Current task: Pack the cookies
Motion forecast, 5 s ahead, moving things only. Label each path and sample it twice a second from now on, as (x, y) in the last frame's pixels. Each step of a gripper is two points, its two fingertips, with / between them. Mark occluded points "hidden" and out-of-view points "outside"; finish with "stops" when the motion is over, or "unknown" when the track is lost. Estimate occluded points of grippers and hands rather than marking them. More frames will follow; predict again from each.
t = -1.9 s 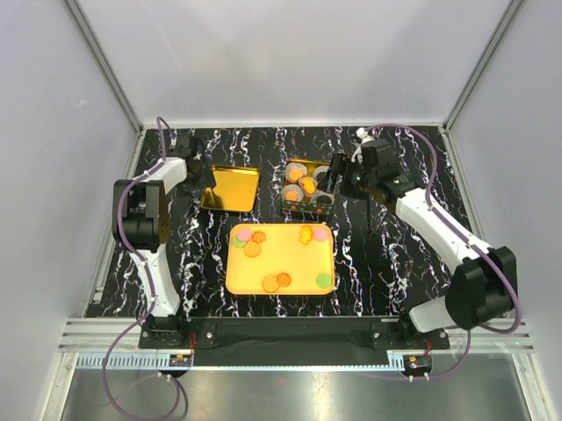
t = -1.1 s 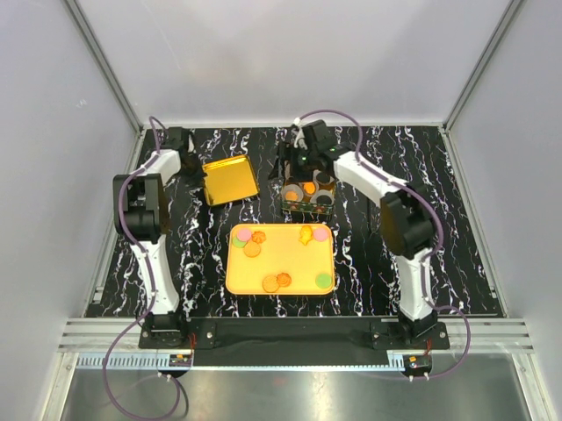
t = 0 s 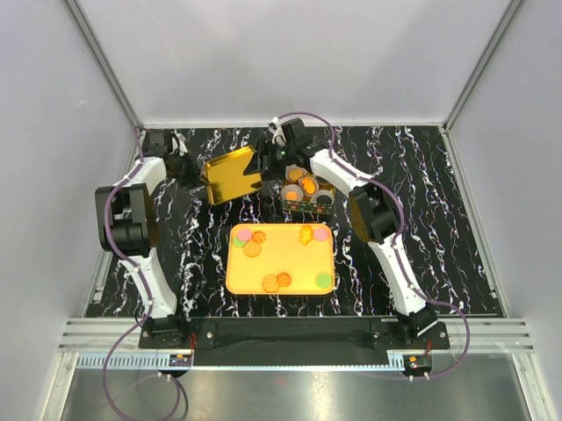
green and gold tin lid: (234, 175) (243, 175) (259, 165) (283, 153) (285, 148) (287, 148) (286, 151) (289, 147) (305, 146) (310, 149) (319, 164)
robot's left gripper: (208, 182)/(208, 182) (219, 181)/(219, 181) (212, 165)/(233, 160) (248, 162)/(272, 178) (274, 163)/(292, 186) (277, 157)/(291, 176) (281, 158)/(285, 164) (288, 158)/(290, 161) (305, 158)/(307, 161) (308, 142)/(310, 142) (313, 159)/(314, 158)
robot's right gripper: (245, 175)/(259, 179) (251, 177)/(253, 178) (265, 166)/(266, 167) (292, 154)/(293, 155) (293, 148)/(294, 149) (296, 149)/(297, 151) (296, 155)/(297, 156) (292, 149)/(302, 159) (330, 105)/(346, 120) (341, 138)/(357, 151) (332, 160)/(349, 170)

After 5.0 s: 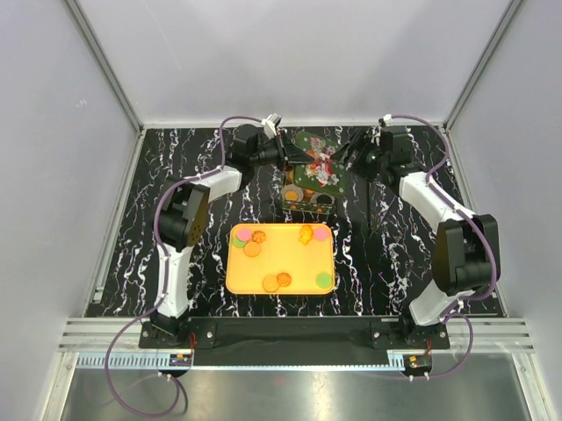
green and gold tin lid: (319, 164) (315, 164) (314, 174) (312, 176) (308, 178) (308, 180) (308, 180) (308, 180) (308, 180) stops
robot's left gripper: (313, 160)/(313, 159) (308, 160)/(308, 158) (305, 169)/(305, 167) (303, 172)/(303, 171) (297, 174)/(298, 168) (284, 175)/(285, 169) (276, 176)/(277, 170) (268, 182)/(273, 175) (268, 183)/(277, 176) (269, 184)/(286, 174) (274, 189)/(290, 179)
robot's right gripper: (332, 158)/(350, 169) (327, 165)/(345, 175) (322, 173)/(339, 183) (321, 176)/(336, 186) (321, 177)/(335, 186) (321, 179)/(334, 188) (320, 180)/(334, 189) (319, 180)/(334, 187) (319, 180)/(335, 187) (317, 180)/(334, 186) (314, 179)/(332, 184)

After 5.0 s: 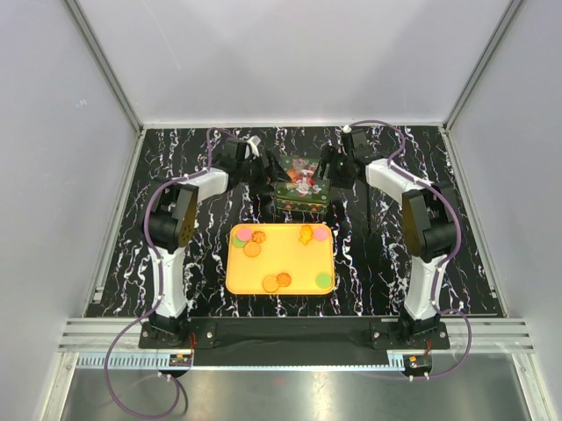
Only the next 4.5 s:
robot's left gripper: (274, 189)/(290, 179) (276, 191)/(286, 185) (276, 191)/(285, 186) (276, 190)/(285, 185) (276, 190)/(284, 186) (275, 191)/(283, 187) (275, 193)/(283, 190) (260, 181)/(276, 176) (239, 171)/(261, 171) (222, 197)/(246, 201)
robot's right gripper: (314, 179)/(332, 184) (311, 182)/(330, 187) (309, 183)/(329, 186) (308, 182)/(328, 185) (313, 184)/(327, 190) (316, 189)/(327, 194) (318, 192)/(330, 198) (318, 169)/(335, 176) (335, 156)/(358, 163) (355, 174)/(381, 180)

